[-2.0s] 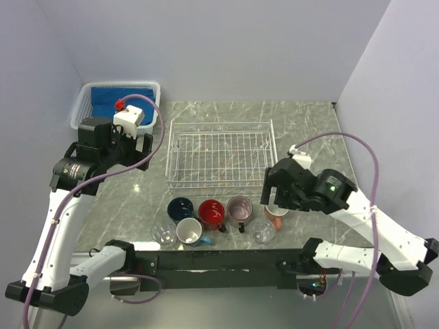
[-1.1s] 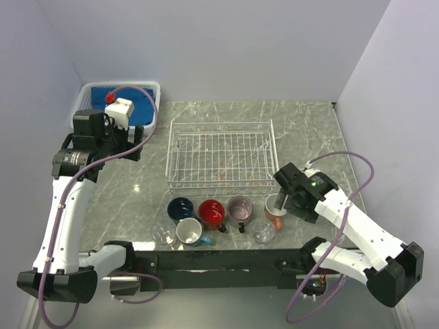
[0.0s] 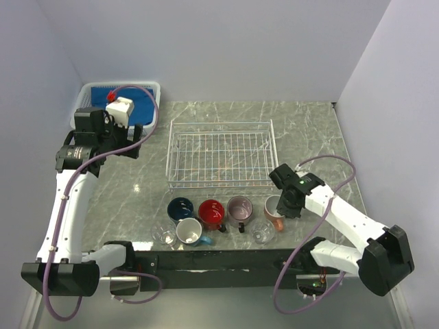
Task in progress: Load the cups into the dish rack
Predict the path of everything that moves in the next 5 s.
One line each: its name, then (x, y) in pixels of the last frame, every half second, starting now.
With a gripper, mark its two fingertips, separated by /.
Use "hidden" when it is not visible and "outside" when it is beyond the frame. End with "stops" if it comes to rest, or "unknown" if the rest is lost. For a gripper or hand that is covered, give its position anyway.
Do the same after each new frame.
salmon orange mug: (275, 210) (258, 182) (219, 128) (190, 83) (179, 85) (177, 87) (175, 84) (172, 78) (164, 77) (175, 89) (211, 111)
robot's left gripper: (114, 137)/(140, 145) (124, 129)/(148, 135) (137, 91)/(152, 91) (153, 107)/(156, 101) (167, 105)/(171, 102) (178, 103)/(181, 99) (182, 105)/(185, 100) (184, 100)/(185, 99) (175, 104)/(175, 103) (178, 100)/(179, 100) (213, 128)/(215, 129)
robot's right gripper: (285, 215)/(286, 216) (288, 200)/(290, 201) (232, 121)/(234, 122) (193, 90)/(193, 92) (176, 91)/(176, 93) (178, 95)/(178, 97) (174, 94)/(174, 95) (171, 87)/(171, 88) (176, 94)/(176, 104) (221, 109)/(223, 118) (264, 129)/(271, 136)

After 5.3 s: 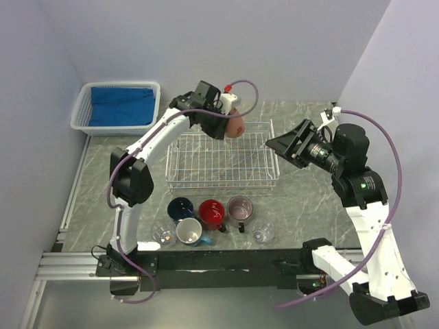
salmon orange mug: (233, 124) (237, 135) (244, 141) (252, 141) (253, 139) stops
mauve mug with black handle: (239, 210) (239, 210) (239, 210) (239, 210) (239, 210) (239, 210) (239, 210) (239, 210) (239, 210) (239, 182) (238, 147)
robot's left gripper: (221, 136)/(223, 138) (221, 147)/(223, 149) (232, 151)/(234, 153) (240, 149)/(241, 152) (239, 137)/(246, 146) (201, 106)/(213, 115) (180, 123)/(193, 130) (183, 125)/(195, 131) (183, 124)/(196, 131) (182, 119)/(199, 127) (178, 107)/(193, 110)
robot's right gripper: (268, 141)/(276, 149) (270, 142)/(279, 151) (272, 149)/(281, 157) (272, 153)/(280, 161) (270, 155)/(278, 164) (257, 185)/(270, 190) (249, 203)/(264, 204) (249, 207)/(261, 207) (245, 210)/(255, 208) (252, 210)/(253, 210) (243, 166)/(244, 166)

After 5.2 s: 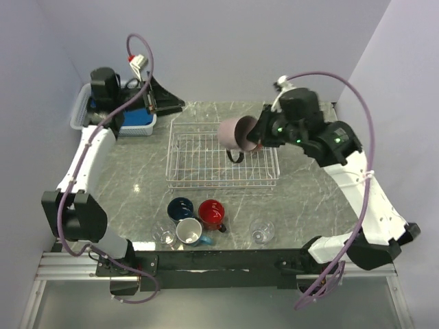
mauve mug with black handle: (238, 135) (220, 110) (210, 96) (206, 88) (203, 79) (200, 81) (190, 78) (222, 123) (225, 132) (230, 137) (237, 139)
robot's left gripper: (182, 109)/(185, 103) (199, 123)/(196, 112) (201, 122)/(200, 109) (208, 107)/(206, 92) (209, 99)/(209, 96) (203, 103)/(203, 101) (196, 101)/(198, 100) (213, 140)/(215, 140) (215, 147)/(217, 148) (220, 150)/(222, 151) (226, 152)/(229, 154)
robot's right gripper: (248, 136)/(250, 136) (224, 106)/(225, 106) (210, 102)/(211, 103) (207, 95)/(208, 96) (202, 88)/(202, 89) (202, 95)/(205, 102) (230, 105)/(236, 114) (270, 107)/(274, 114) (273, 118)/(276, 124) (273, 120)/(276, 125) (275, 123)/(277, 127)

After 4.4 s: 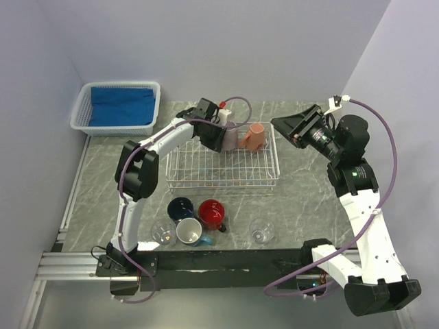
red mug with black handle: (212, 214) (212, 214) (212, 214) (212, 214) (212, 214) (212, 214) (212, 214) (212, 214) (212, 213) (216, 207) (229, 126)
robot's left gripper: (218, 150)/(220, 151) (226, 152)/(228, 153) (224, 151)/(228, 154) (219, 149)/(230, 157) (179, 102)/(197, 111) (148, 120)/(166, 124) (152, 120)/(169, 122) (152, 120)/(169, 121) (152, 120)/(169, 121) (154, 119)/(171, 119) (159, 84)/(172, 83)
robot's right gripper: (273, 120)/(276, 124) (275, 122)/(277, 126) (274, 125)/(278, 131) (273, 128)/(277, 134) (240, 157)/(253, 161) (230, 195)/(245, 191) (220, 206)/(235, 200) (218, 210)/(231, 204) (216, 211)/(225, 206) (230, 208)/(232, 207) (235, 128)/(238, 128)

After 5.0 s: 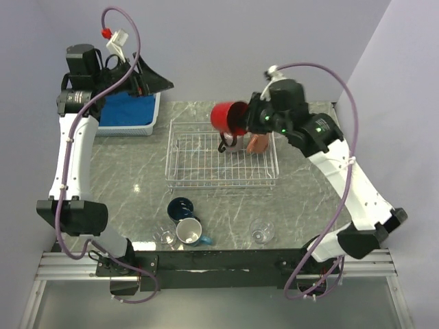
red mug with black handle: (230, 119) (208, 97) (202, 88) (201, 85) (201, 83) (203, 80) (205, 71) (201, 82) (195, 97) (190, 117) (199, 134)
robot's left gripper: (161, 86)/(173, 84) (183, 97)/(186, 88) (188, 100)/(192, 92) (176, 91)/(181, 85) (192, 103)/(198, 97) (206, 102)/(212, 92) (209, 92)/(211, 88) (204, 90)/(204, 88) (172, 85)/(173, 84) (185, 133)/(188, 134) (194, 149)/(197, 150)
robot's right gripper: (236, 123)/(239, 123) (205, 101)/(206, 103) (200, 95)/(200, 97) (199, 97)/(200, 98) (198, 91)/(199, 92) (199, 88)/(200, 89) (199, 80)/(200, 82) (197, 80)/(198, 82) (207, 98)/(211, 106) (251, 87)/(256, 97) (260, 105)/(267, 116)

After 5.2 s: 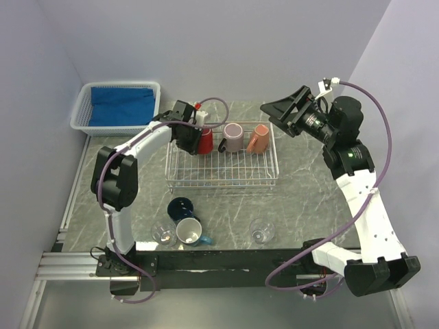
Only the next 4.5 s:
red mug with black handle: (203, 141) (209, 140) (215, 139) (219, 139) (217, 137) (216, 136) hidden (216, 136) stops
robot's left gripper: (194, 152)/(196, 153) (203, 148)/(205, 149) (206, 149)/(208, 150) (206, 150)/(219, 160) (185, 135)/(201, 143) (135, 96)/(156, 102) (126, 113)/(144, 116) (117, 118)/(134, 118) (102, 124)/(117, 120) (100, 127)/(118, 122)
robot's right gripper: (262, 106)/(270, 117) (265, 108)/(273, 118) (265, 109)/(273, 120) (264, 112)/(273, 123) (262, 123)/(274, 134) (207, 183)/(228, 177) (194, 193)/(213, 184) (187, 197)/(204, 188) (184, 205)/(199, 195) (189, 210)/(202, 201)

